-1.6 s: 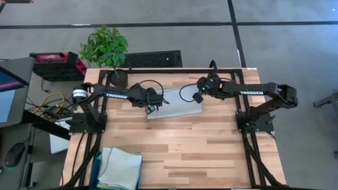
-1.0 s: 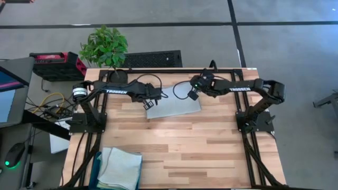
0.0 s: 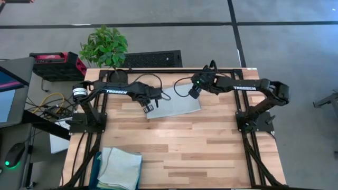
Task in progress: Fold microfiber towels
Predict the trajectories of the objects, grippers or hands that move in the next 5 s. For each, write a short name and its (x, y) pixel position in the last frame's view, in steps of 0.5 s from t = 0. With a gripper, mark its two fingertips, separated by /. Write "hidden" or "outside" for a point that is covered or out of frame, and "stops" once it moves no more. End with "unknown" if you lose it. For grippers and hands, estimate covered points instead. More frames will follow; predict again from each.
light gray microfiber towel: (172, 101) (172, 101) (172, 101) (172, 101) (171, 100) (166, 101) (160, 102) (157, 102) stops
robot's left gripper: (143, 97)/(144, 100) (147, 109)/(148, 113) (148, 110)/(149, 114) (148, 108)/(149, 112) (147, 108)/(148, 112) (143, 113)/(145, 117) (141, 115)/(142, 119) (139, 115)/(141, 119) (139, 115)/(140, 119) (138, 114)/(140, 118) (146, 118)/(147, 122)
robot's right gripper: (193, 84)/(198, 79) (198, 110)/(197, 103) (197, 110)/(196, 104) (198, 111)/(197, 105) (198, 108)/(198, 107) (182, 100)/(182, 100) (163, 102)/(163, 102) (153, 102)/(152, 102) (151, 107)/(151, 105) (154, 108)/(152, 102) (172, 113)/(170, 106)

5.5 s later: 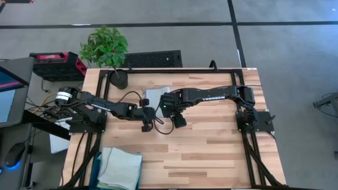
light gray microfiber towel: (157, 103) (157, 103) (158, 103) (158, 102) (147, 108) (128, 131) (123, 149) (120, 159) (118, 163) (116, 167) (116, 167)
robot's left gripper: (154, 114)/(154, 118) (154, 113)/(154, 117) (155, 114)/(155, 117) (154, 117)/(154, 117) (140, 119)/(140, 119) (124, 136)/(124, 136) (113, 157)/(113, 157) (110, 177)/(110, 178) (113, 189)/(113, 189) (111, 184)/outside (118, 169)/(117, 172)
robot's right gripper: (173, 118)/(170, 111) (172, 116)/(170, 109) (173, 116)/(171, 109) (174, 116)/(172, 109) (175, 116)/(173, 109) (174, 116)/(173, 109) (172, 116)/(172, 109) (171, 116)/(171, 109) (170, 116)/(171, 109) (170, 115)/(170, 108) (180, 112)/(179, 104)

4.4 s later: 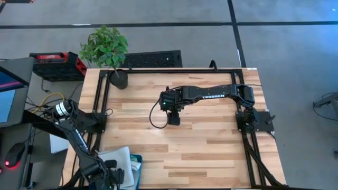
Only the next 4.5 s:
robot's left gripper: (113, 185)/(113, 189) (114, 171)/(114, 176) (124, 142)/(124, 142) (126, 126)/(126, 126) (120, 107)/(120, 107) (124, 109)/(124, 109) (130, 116)/(130, 116) stops
robot's right gripper: (170, 116)/(170, 109) (177, 112)/(176, 104) (197, 109)/(196, 104) (204, 108)/(204, 107) (214, 106)/(214, 105) (214, 107)/(214, 106) (210, 111)/(210, 110) stops

